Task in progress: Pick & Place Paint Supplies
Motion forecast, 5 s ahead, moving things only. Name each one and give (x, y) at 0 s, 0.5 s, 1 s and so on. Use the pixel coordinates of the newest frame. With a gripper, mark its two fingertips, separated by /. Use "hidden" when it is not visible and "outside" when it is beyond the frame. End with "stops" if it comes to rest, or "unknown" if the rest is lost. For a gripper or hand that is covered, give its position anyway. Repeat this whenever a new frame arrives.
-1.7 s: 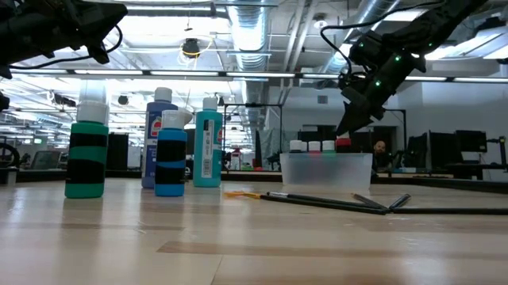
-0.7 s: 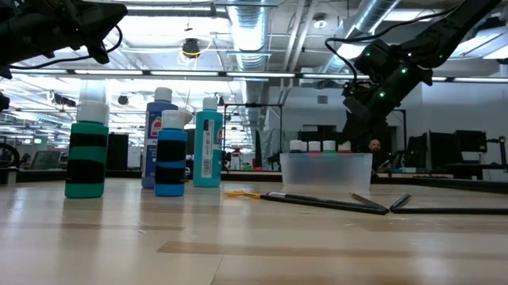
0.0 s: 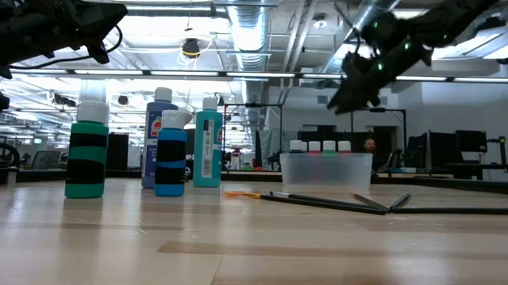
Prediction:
tall teal paint bottle: (208, 144) (208, 144) (208, 144) (208, 144) (209, 137) (210, 128) (250, 119) (300, 110) (306, 127) (300, 144) (298, 145)
right gripper: (327, 108)/(336, 113) (266, 63)/(271, 73) (211, 67)/(215, 79) (198, 88)/(204, 98) (201, 90)/(205, 97) (204, 88)/(208, 91) (244, 83)/(248, 86) (294, 77)/(298, 80) (297, 95)/(302, 97) (289, 112)/(294, 114) (287, 112)/(291, 114)

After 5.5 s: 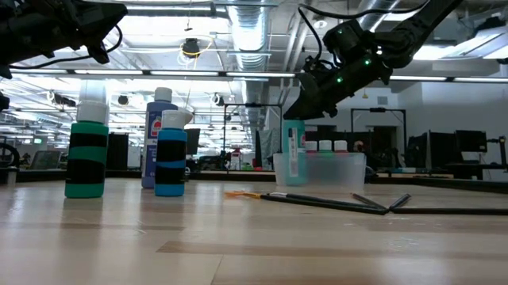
right gripper: (283, 116)/(288, 119) (282, 112)/(290, 117) (303, 97)/(309, 103) (311, 139)/(317, 142) (304, 147)/(309, 150) (301, 150)/(306, 153) (289, 85)/(294, 88) (212, 42)/(218, 53) (174, 56)/(182, 69) (151, 81)/(159, 93) (153, 89)/(159, 97)

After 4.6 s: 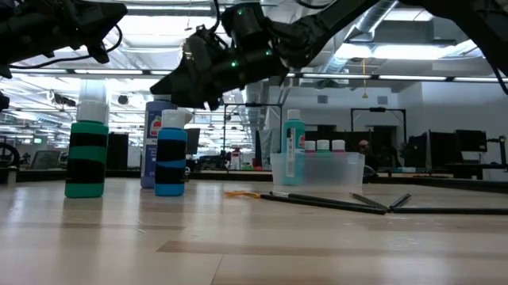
tall purple paint bottle: (160, 140) (160, 140) (160, 140) (227, 115) (293, 90) (324, 105) (317, 129) (316, 142) (338, 150) (345, 154) (341, 156)
right gripper: (150, 89)/(159, 100) (153, 89)/(160, 96) (155, 90)/(160, 96) (220, 69)/(225, 73) (284, 47)/(290, 50) (315, 67)/(321, 70) (307, 92)/(313, 94) (301, 101)/(307, 104) (303, 101)/(309, 105) (318, 107)/(326, 112) (342, 117)/(353, 122)

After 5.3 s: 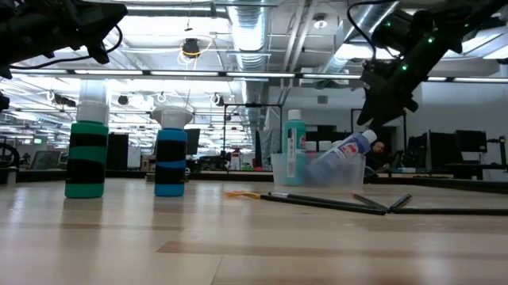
tall purple paint bottle: (339, 158) (339, 158) (339, 158) (337, 158) (337, 158) (342, 149) (341, 135) (345, 141) (342, 144) (334, 146) (325, 147)
right gripper: (357, 123)/(369, 128) (364, 124)/(374, 130) (361, 129)/(371, 136) (359, 133)/(369, 139) (359, 134)/(367, 139) (358, 120)/(367, 127) (354, 103)/(364, 109) (350, 107)/(361, 111) (343, 110)/(354, 111) (334, 112)/(346, 113) (326, 113)/(338, 114)

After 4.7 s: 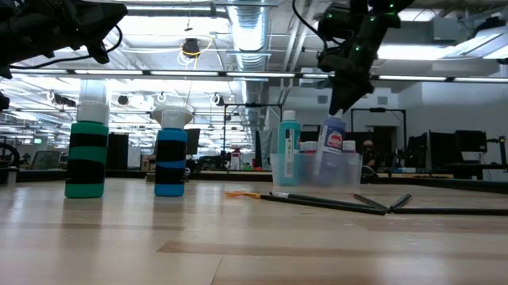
tall purple paint bottle: (329, 148) (322, 146) (313, 148) stops
blue bottle with black stripes: (171, 154) (171, 154) (171, 154) (171, 154) (171, 154) (171, 154) (171, 154) (171, 154) (189, 136) (276, 69) (348, 93)
right gripper: (329, 114)/(341, 116) (323, 112)/(335, 113) (318, 108)/(327, 112) (285, 80)/(292, 89) (245, 47)/(251, 62) (187, 57)/(195, 73) (160, 88)/(170, 100) (159, 109)/(167, 116) (176, 104)/(181, 108) (265, 43)/(271, 47) (338, 74)/(344, 76)

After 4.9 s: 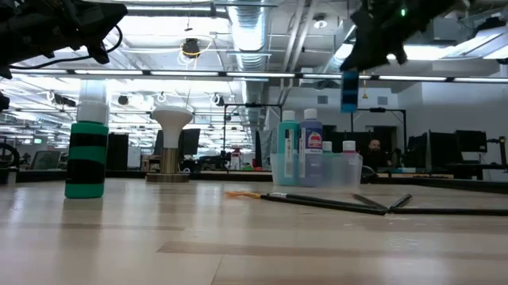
blue bottle with black stripes: (350, 87) (342, 117) (336, 143) (333, 157) (334, 161) stops
right gripper: (340, 68)/(345, 70) (332, 99)/(337, 101) (326, 125)/(332, 127) (323, 139)/(329, 141) (321, 140)/(329, 145) (316, 99)/(321, 110) (274, 49)/(279, 65) (154, 29)/(166, 54) (78, 61)/(96, 87) (63, 88)/(83, 107) (68, 105)/(83, 118)

